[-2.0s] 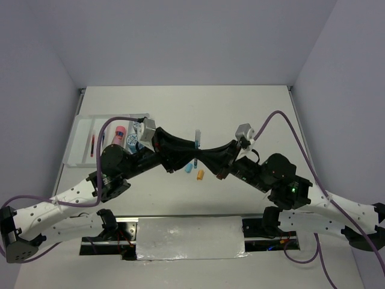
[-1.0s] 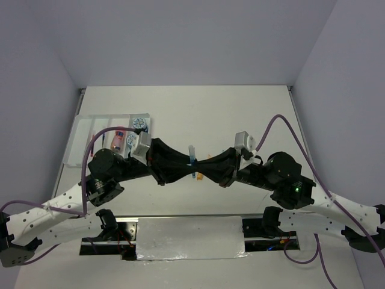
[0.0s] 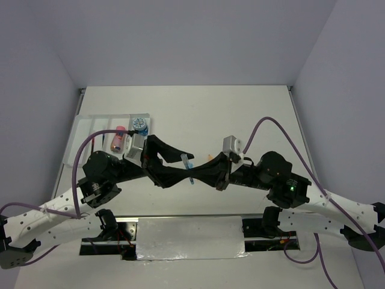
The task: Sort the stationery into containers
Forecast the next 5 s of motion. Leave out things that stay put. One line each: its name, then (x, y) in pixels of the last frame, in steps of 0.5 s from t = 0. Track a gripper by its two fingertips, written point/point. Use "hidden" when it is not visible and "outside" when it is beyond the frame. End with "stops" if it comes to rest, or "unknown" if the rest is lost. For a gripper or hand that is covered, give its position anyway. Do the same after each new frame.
blue pen with clear cap: (188, 169) (188, 169) (189, 166) (189, 165) (192, 163) (193, 159) (192, 153) (191, 150) (192, 148) (191, 143) (191, 142)
robot's left gripper: (193, 156)/(194, 171) (197, 161)/(197, 166) (198, 162)/(198, 165) (199, 162)/(199, 165) (198, 148)/(202, 174) (187, 131)/(195, 154) (188, 122)/(195, 131) (189, 126)/(193, 130) (193, 128)/(195, 129) (195, 125)/(197, 126) (194, 132)/(196, 133)
robot's right gripper: (188, 172)/(188, 172) (188, 172)/(188, 171) (187, 176)/(188, 167) (180, 175)/(180, 174) (181, 174)/(182, 172) (183, 167)/(184, 166) (183, 160)/(184, 158) (182, 158)/(183, 156) (185, 156)/(186, 155) (187, 148)/(188, 147) (185, 156)/(186, 154)

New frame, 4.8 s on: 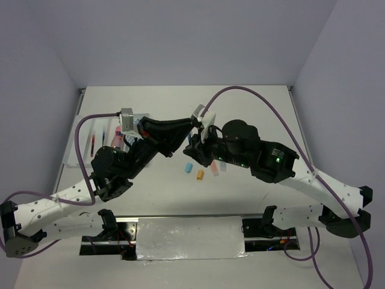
blue pen with clear cap: (191, 140) (192, 144) (192, 146) (190, 146) (187, 147) (185, 148) (194, 153) (198, 155) (185, 146) (174, 142) (149, 132)
robot's left gripper: (197, 128)/(198, 130) (188, 140)/(193, 143) (182, 139)/(194, 150) (178, 135)/(189, 143) (181, 133)/(191, 139) (184, 134)/(187, 135) (190, 133)/(191, 134) (194, 145)/(195, 145) (180, 142)/(191, 148) (187, 146)/(187, 146) (137, 117)/(137, 117)
robot's right gripper: (184, 148)/(185, 146) (187, 167)/(188, 166) (184, 161)/(185, 159) (182, 159)/(183, 158) (180, 160)/(181, 158) (178, 162)/(179, 160) (184, 156)/(185, 155) (194, 172)/(195, 170) (176, 161)/(177, 159) (173, 166)/(178, 157) (187, 175)/(201, 162)

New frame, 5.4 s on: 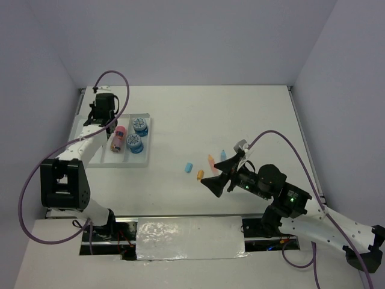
blue highlighter: (223, 161) (223, 161) hidden hidden hidden (223, 161) (223, 161) (225, 160) (230, 159) (235, 158) (225, 162)
robot's left gripper: (98, 118)/(98, 118) (96, 133)/(99, 133) (85, 126)/(104, 122) (95, 126)/(118, 121) (114, 151)/(135, 151) (117, 151)/(137, 151) (119, 152)/(139, 152) (138, 151)/(155, 152) (180, 160)/(195, 165) (182, 162)/(193, 166) (184, 164)/(188, 165)
robot's right gripper: (201, 180)/(213, 166) (202, 189)/(213, 175) (198, 191)/(209, 177) (199, 177)/(216, 170) (215, 163)/(228, 164) (220, 157)/(230, 158) (221, 164)/(228, 164) (224, 151)/(228, 152) (236, 157)/(240, 158) (234, 162)/(238, 162) (225, 166)/(229, 165)

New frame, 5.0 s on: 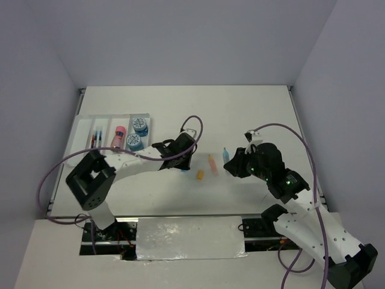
blue highlighter: (226, 161) (195, 186) (192, 181) (190, 177) (188, 174) (185, 169) (183, 166) (182, 162) (181, 159) (183, 155) (183, 155)
blue highlighter cap: (185, 167) (189, 144) (183, 150) (183, 153) (184, 154) (181, 154) (179, 153) (178, 150) (178, 147) (181, 144) (182, 144)
robot's left gripper: (184, 163)/(188, 165) (189, 137)/(191, 140) (182, 145)/(182, 149) (184, 146)/(184, 151) (184, 147)/(184, 152) (184, 149)/(184, 154) (183, 147)/(183, 156) (184, 148)/(186, 161) (186, 155)/(187, 162) (188, 153)/(189, 159) (189, 152)/(189, 158)
robot's right gripper: (225, 166)/(229, 165) (195, 193)/(194, 190) (192, 187)/(191, 183) (189, 180)/(189, 177) (187, 179)/(187, 175) (185, 174)/(185, 170) (183, 170)/(183, 165) (182, 168)/(183, 163) (181, 167)/(181, 162) (173, 171)/(174, 161) (172, 170)/(174, 160)

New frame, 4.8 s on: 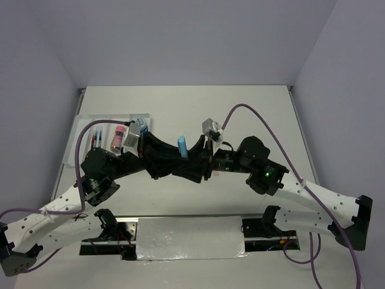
blue highlighter: (183, 155) (183, 154) (183, 154) (182, 158) (181, 159) (176, 158) (170, 157) (169, 156) (170, 158) hidden hidden
blue highlighter cap: (182, 144) (182, 143) (181, 143) (179, 148) (178, 149) (172, 148) (163, 146) (165, 146) (167, 147) hidden hidden
robot's left gripper: (189, 153)/(189, 159) (188, 152)/(189, 158) (188, 148)/(189, 157) (180, 131)/(186, 154) (180, 131)/(185, 149) (184, 140)/(185, 146) (171, 141)/(173, 145) (172, 146)/(179, 155) (174, 144)/(179, 148) (110, 112)/(116, 111) (75, 121)/(81, 121)
robot's right gripper: (172, 172)/(173, 162) (174, 168)/(176, 158) (175, 165)/(176, 159) (174, 174)/(175, 167) (174, 175)/(174, 168) (173, 171)/(173, 164) (166, 168)/(167, 162) (163, 172)/(164, 166) (164, 182)/(166, 161) (192, 169)/(203, 159) (198, 180)/(207, 169)

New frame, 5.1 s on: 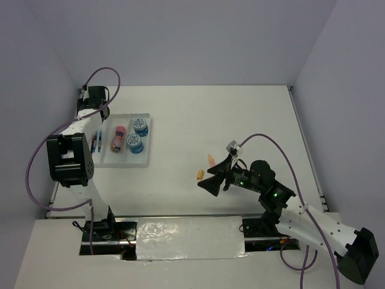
orange highlighter: (213, 165) (213, 165) (213, 165) (213, 165) (213, 165) (213, 165) (229, 161) (241, 160) (241, 161) (239, 162) (222, 169)
orange highlighter cap: (200, 175) (200, 175) (200, 175) (200, 175) (200, 175) (200, 175) (200, 175) (200, 175) (200, 175) (200, 175) (200, 154)
robot's left gripper: (75, 121)/(80, 122) (72, 125)/(77, 126) (65, 127)/(80, 130) (60, 96)/(81, 87) (111, 148)/(132, 147) (108, 149)/(130, 149) (151, 146)/(171, 149) (191, 164)/(208, 169) (195, 169)/(208, 172) (201, 173)/(201, 173) (199, 155)/(201, 156)
robot's right gripper: (198, 183)/(207, 171) (203, 184)/(210, 170) (201, 187)/(208, 173) (200, 175)/(216, 170) (208, 168)/(221, 165) (212, 168)/(214, 167) (222, 162)/(226, 162) (240, 163)/(244, 163) (239, 164)/(244, 165) (238, 165)/(243, 165) (225, 170)/(228, 169)

